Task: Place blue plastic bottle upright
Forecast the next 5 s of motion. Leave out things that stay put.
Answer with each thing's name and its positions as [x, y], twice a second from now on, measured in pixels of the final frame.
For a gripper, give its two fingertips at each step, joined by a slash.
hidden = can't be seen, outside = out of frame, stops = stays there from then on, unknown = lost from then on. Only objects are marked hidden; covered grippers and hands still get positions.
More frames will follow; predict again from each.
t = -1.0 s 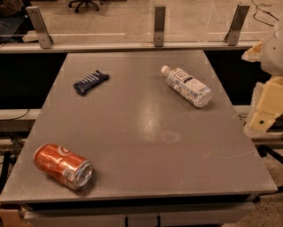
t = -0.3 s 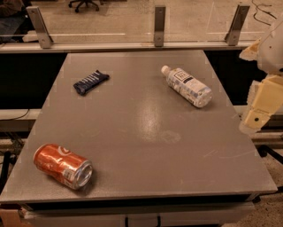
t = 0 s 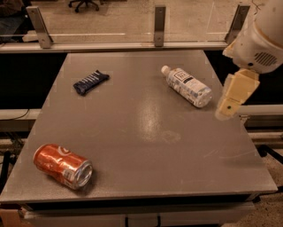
clear plastic bottle with white cap: [188, 88] [188, 88] [188, 88] [189, 86] [191, 85] [188, 78] [185, 71] [179, 64] [169, 53] [168, 55] [168, 57]
robot gripper with yellow fingers: [221, 117]/[219, 108] [190, 102]/[194, 92] [170, 94]/[180, 82] [168, 91]/[182, 78] [166, 88]/[185, 74] [164, 79]/[179, 66] [161, 70]/[173, 58] [157, 60]/[165, 49] [146, 49]/[153, 38] [149, 50]/[156, 37] [152, 51]/[159, 35]

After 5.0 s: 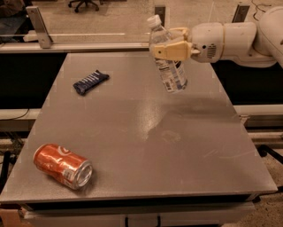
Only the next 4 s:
clear plastic bottle with white cap: [168, 57] [175, 65] [180, 71] [186, 77] [189, 80] [190, 83] [191, 88] stops
robot gripper with yellow fingers: [152, 51]/[159, 35] [160, 59]/[165, 43] [168, 65]/[170, 49] [176, 71]/[175, 54] [181, 75]/[178, 58] [184, 81]/[179, 62] [187, 92]/[180, 67] [200, 106]/[186, 59] [211, 109]/[195, 52]

